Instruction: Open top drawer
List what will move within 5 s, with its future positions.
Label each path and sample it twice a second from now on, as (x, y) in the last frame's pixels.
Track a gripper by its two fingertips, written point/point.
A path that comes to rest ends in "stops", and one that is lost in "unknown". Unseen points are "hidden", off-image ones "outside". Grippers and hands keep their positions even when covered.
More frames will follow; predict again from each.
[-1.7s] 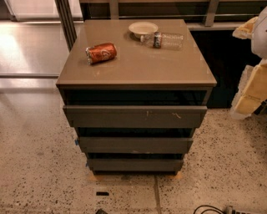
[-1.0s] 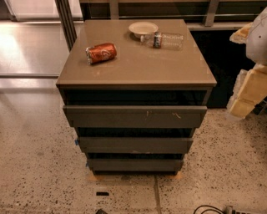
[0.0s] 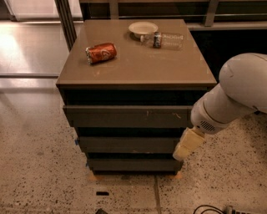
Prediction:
robot gripper with yellow fingers: (177, 158)/(191, 114) (172, 155)/(187, 111) (166, 153)/(183, 108) (162, 151)/(181, 107) (161, 141)/(175, 99) (160, 142)/(174, 101) (159, 143)/(174, 101) (157, 140)/(172, 100) (156, 138)/(171, 99) (153, 138)/(170, 100) (154, 141)/(171, 103)

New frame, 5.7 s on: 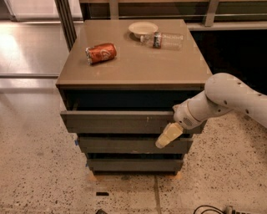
gray drawer: (135, 116) (135, 116) (135, 116) (135, 118) (135, 121) (135, 121) (135, 124) (135, 127) (135, 131) (135, 134) (135, 134)
robot gripper with yellow fingers: (159, 145)/(174, 107) (154, 141)/(169, 105) (150, 138)/(164, 102) (152, 139)/(165, 106) (154, 141)/(166, 109) (154, 146)/(168, 112) (156, 151)/(170, 116) (158, 158)/(173, 122) (160, 169)/(177, 131) (161, 177)/(180, 137) (161, 178)/(180, 138)

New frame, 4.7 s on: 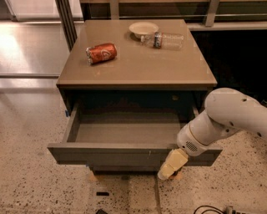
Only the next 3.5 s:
gray drawer: (135, 134) (135, 134) (135, 136) (135, 136) (135, 136) (135, 137) (135, 141) (135, 141)
robot gripper with yellow fingers: (161, 177)/(180, 137) (163, 180)/(182, 140) (169, 187)/(189, 145) (166, 184)/(185, 143) (161, 186)/(179, 145) (161, 193)/(177, 150) (166, 199)/(182, 155) (167, 200)/(183, 155)

